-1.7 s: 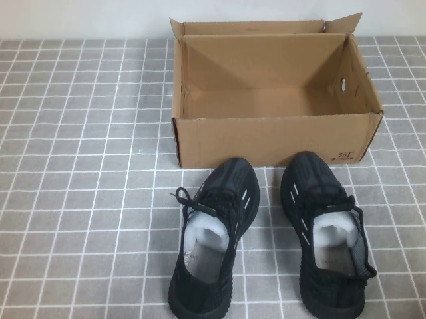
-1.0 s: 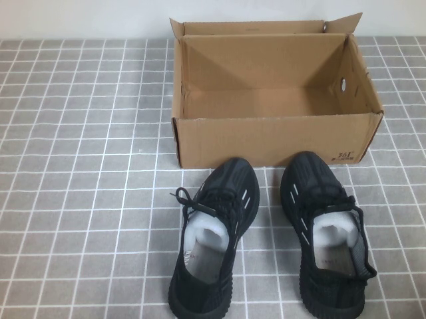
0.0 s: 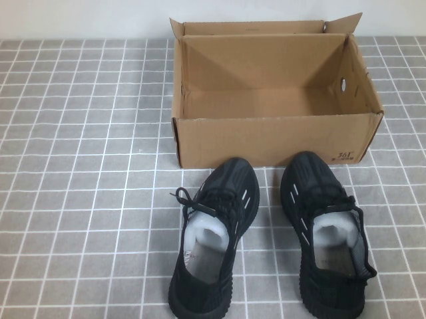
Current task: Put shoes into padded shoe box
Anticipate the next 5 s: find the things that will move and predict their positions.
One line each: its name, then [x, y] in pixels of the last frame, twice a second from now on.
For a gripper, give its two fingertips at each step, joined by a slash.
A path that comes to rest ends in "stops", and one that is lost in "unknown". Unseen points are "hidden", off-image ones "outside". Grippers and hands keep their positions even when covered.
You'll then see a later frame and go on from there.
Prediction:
black knit sneaker: [326, 235] [326, 235] [326, 235] [326, 235] [326, 235] [326, 235] [315, 212] [300, 183] [288, 147] [284, 82] [274, 41]
robot's right gripper: outside outside outside outside [380, 124]/[380, 124] [331, 196]/[339, 170] [332, 223]/[339, 198] [352, 205]/[352, 204] [332, 105]/[333, 104] [309, 25]/[310, 25] [295, 9]/[296, 10]

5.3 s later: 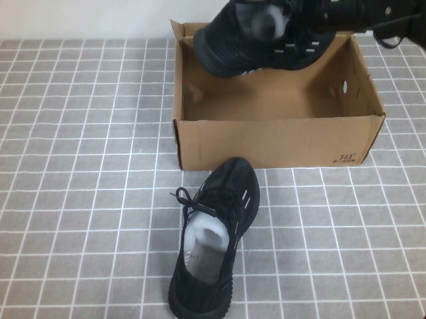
black knit sneaker: [264, 38] [258, 36] [257, 45] [257, 53] [256, 60] [257, 63] [261, 61] [262, 57] [273, 58] [278, 77] [274, 92]
brown cardboard shoe box: [275, 98] [277, 97] [277, 96] [277, 95] [278, 93] [280, 89] [284, 91] [282, 95] stops
robot's right gripper: [288, 13]/[289, 14] [280, 14]/[281, 15] [273, 21]/[274, 22] [276, 33]/[277, 34] [258, 45]/[259, 46] [258, 69]/[258, 70] [261, 50]/[262, 50] [268, 38]/[269, 39] [278, 33]/[279, 33] [284, 54]/[285, 54] [268, 23]/[287, 28]

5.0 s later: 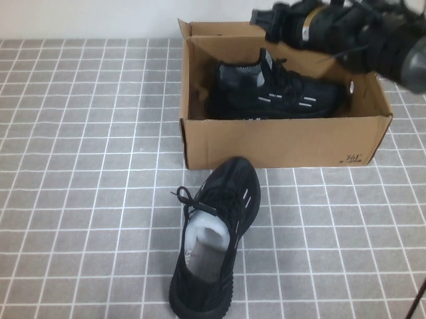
robot's right gripper: [268, 23]/[287, 28] outside [409, 35]/[409, 35] outside [405, 76]/[405, 76] outside outside outside outside outside outside

